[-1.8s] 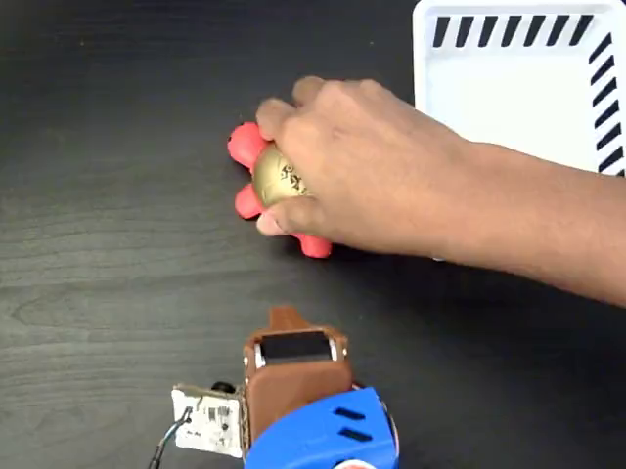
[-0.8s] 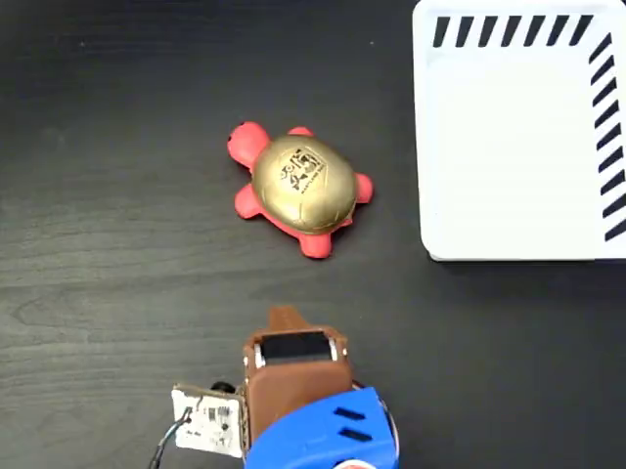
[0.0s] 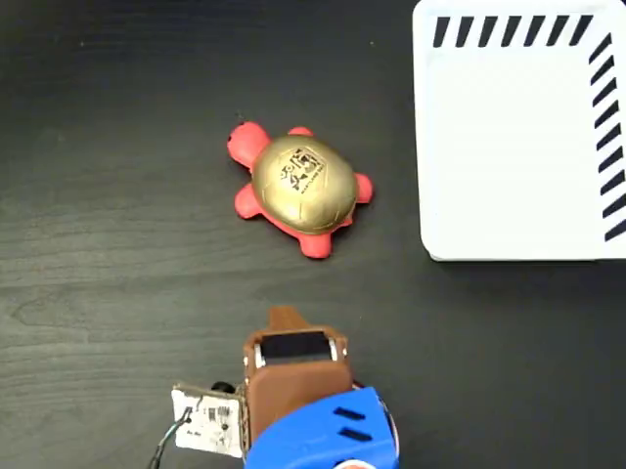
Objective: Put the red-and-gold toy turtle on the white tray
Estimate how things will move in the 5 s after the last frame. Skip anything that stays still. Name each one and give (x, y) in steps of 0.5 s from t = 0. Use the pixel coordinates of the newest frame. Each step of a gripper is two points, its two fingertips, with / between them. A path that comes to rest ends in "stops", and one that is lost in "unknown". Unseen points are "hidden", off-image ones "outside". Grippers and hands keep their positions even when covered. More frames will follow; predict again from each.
robot gripper: (283, 308)/(287, 313) (283, 308)/(287, 313) (283, 308)/(287, 313) (282, 308)/(286, 313) (273, 305)/(277, 311) (278, 262)/(281, 269) (284, 187)/(289, 212) (276, 147)/(286, 210) (275, 133)/(286, 216) (276, 131)/(285, 216) (285, 134)/(291, 221)

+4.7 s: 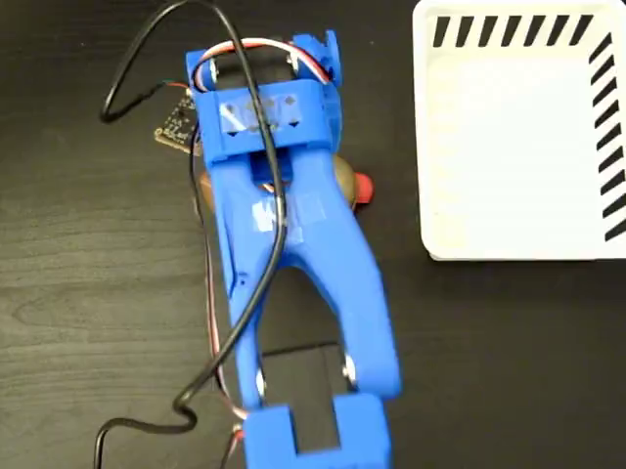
red-and-gold toy turtle: (300, 187) (300, 187) (300, 187) (298, 189) (301, 180) (323, 127) (406, 83) (529, 78) (532, 105) (532, 119) (527, 113)
robot gripper: (277, 132)/(285, 217) (292, 136)/(297, 224) (291, 142)/(294, 229) (296, 153)/(297, 227) (300, 144)/(302, 218) (323, 88)/(325, 169) (413, 43)/(402, 125) (543, 42)/(516, 117) (548, 71)/(520, 143) (551, 84)/(523, 157) (554, 79)/(525, 159)

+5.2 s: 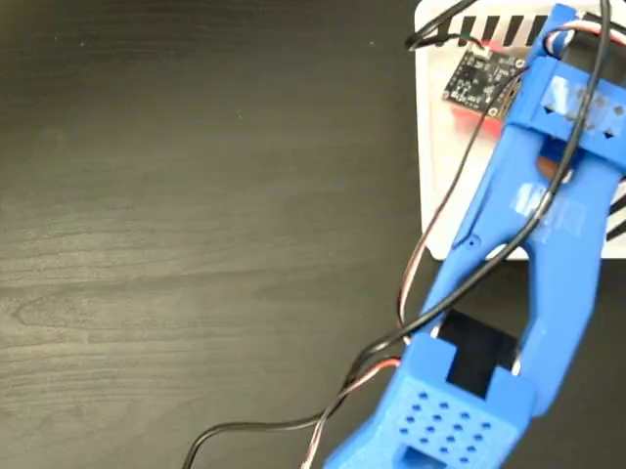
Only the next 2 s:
red-and-gold toy turtle: (525, 110) (517, 140) stops
robot gripper: (556, 77)/(525, 160) (549, 67)/(516, 157) (440, 24)/(425, 100) (360, 175)/(354, 215) (290, 306)/(292, 315)

